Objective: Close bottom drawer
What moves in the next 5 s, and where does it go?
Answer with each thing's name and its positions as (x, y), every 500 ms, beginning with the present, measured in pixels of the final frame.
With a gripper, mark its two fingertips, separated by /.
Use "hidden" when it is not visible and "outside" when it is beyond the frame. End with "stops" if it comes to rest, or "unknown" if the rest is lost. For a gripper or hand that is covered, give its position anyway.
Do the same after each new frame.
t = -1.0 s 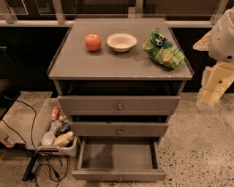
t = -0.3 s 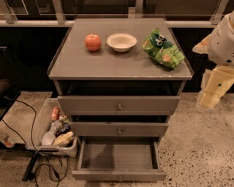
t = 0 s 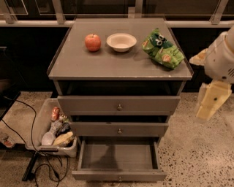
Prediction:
robot gripper: (190, 61)/(200, 121) (181, 95)/(186, 133) (176, 125)/(174, 137) (175, 126)/(174, 135) (171, 130)/(170, 137) (164, 139)/(164, 146) (159, 146)/(159, 152) (157, 149)/(156, 155) (149, 159)/(148, 165) (144, 166)/(142, 172) (141, 173)/(140, 179)

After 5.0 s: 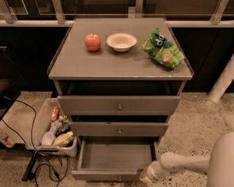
grey bottom drawer: (120, 159) (120, 159) (120, 159) (120, 159) (120, 159) (119, 158) (119, 154) (119, 151) (119, 149) stops
robot gripper: (141, 173)/(140, 179) (142, 174)/(140, 182) (142, 175)/(140, 184) (142, 175)/(140, 184) (141, 175)/(140, 184) (141, 173)/(140, 184) (141, 169)/(140, 186) (139, 165)/(137, 177) (138, 159)/(136, 164) (139, 157)/(137, 163) (139, 157)/(137, 163)

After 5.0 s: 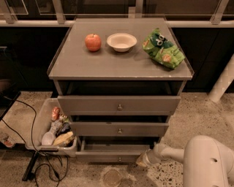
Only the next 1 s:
robot gripper: (139, 157)/(137, 163) (138, 156)/(136, 165) (138, 151)/(134, 172)

